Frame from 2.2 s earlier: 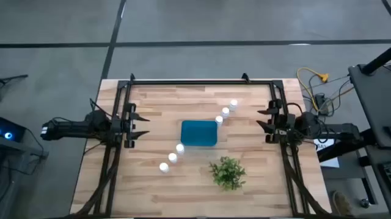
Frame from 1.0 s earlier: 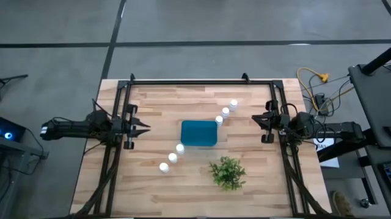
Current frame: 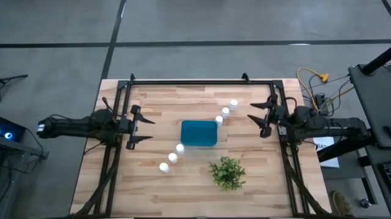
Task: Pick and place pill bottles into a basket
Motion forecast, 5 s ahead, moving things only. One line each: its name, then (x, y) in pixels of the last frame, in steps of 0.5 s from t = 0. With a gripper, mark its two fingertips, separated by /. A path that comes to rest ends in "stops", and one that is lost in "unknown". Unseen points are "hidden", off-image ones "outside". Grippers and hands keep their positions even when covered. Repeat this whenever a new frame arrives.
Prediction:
robot's right gripper: (247, 114)/(249, 105) (244, 107)/(247, 97) (238, 102)/(243, 91) (237, 101)/(243, 88) (235, 101)/(241, 89) (237, 97)/(243, 87) (235, 100)/(240, 91) (233, 102)/(238, 93) stops

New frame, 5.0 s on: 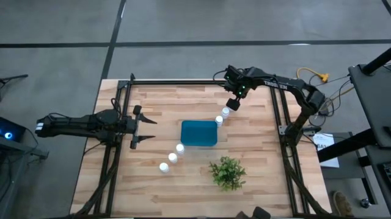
white pill bottle: (233, 105) (233, 105) (233, 105) (233, 105) (233, 105) (233, 105) hidden hidden (218, 99) (214, 112) (210, 126)
robot's right gripper: (232, 105)/(237, 96) (231, 108)/(236, 99) (230, 108)/(235, 99) (230, 109)/(235, 100) (230, 109)/(235, 101) (231, 106)/(233, 102) (231, 105)/(233, 101) (228, 99)/(230, 95) (219, 101)/(220, 96) (214, 115)/(214, 109) (207, 128)/(207, 123)

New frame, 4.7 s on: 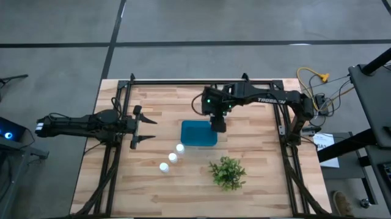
white pill bottle: (211, 120) (209, 130) (209, 135) (209, 138) (209, 140) stops
robot's right gripper: (210, 121)/(210, 116) (208, 131)/(207, 125) (208, 138)/(208, 132) (207, 140)/(207, 135) (208, 142)/(208, 137) (209, 143)/(209, 138) (209, 143)/(209, 138) (209, 145)/(209, 138) (208, 143)/(208, 136) (208, 128)/(209, 120) (215, 117)/(216, 109)

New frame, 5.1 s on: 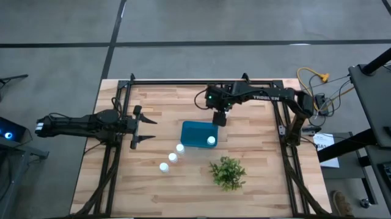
robot's right gripper: (216, 115)/(218, 108) (223, 114)/(225, 107) (223, 113)/(225, 106) (223, 112)/(225, 104) (225, 114)/(228, 104) (225, 115)/(228, 106) (225, 117)/(228, 108) (224, 118)/(226, 110) stops

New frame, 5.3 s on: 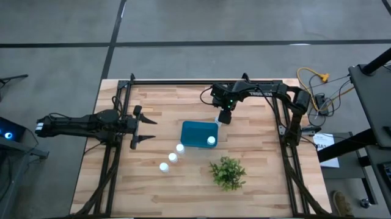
white pill bottle: (224, 112) (221, 105) (218, 101) (213, 110) (211, 124) (211, 129) (210, 130) stops
robot's right gripper: (223, 115)/(225, 111) (223, 109)/(224, 104) (218, 102)/(219, 97) (213, 114)/(214, 109) (213, 126)/(213, 121) (211, 130)/(211, 125) (211, 131)/(211, 126) (212, 132)/(212, 127) (212, 133)/(212, 128) (212, 134)/(212, 128) (211, 132)/(209, 127)

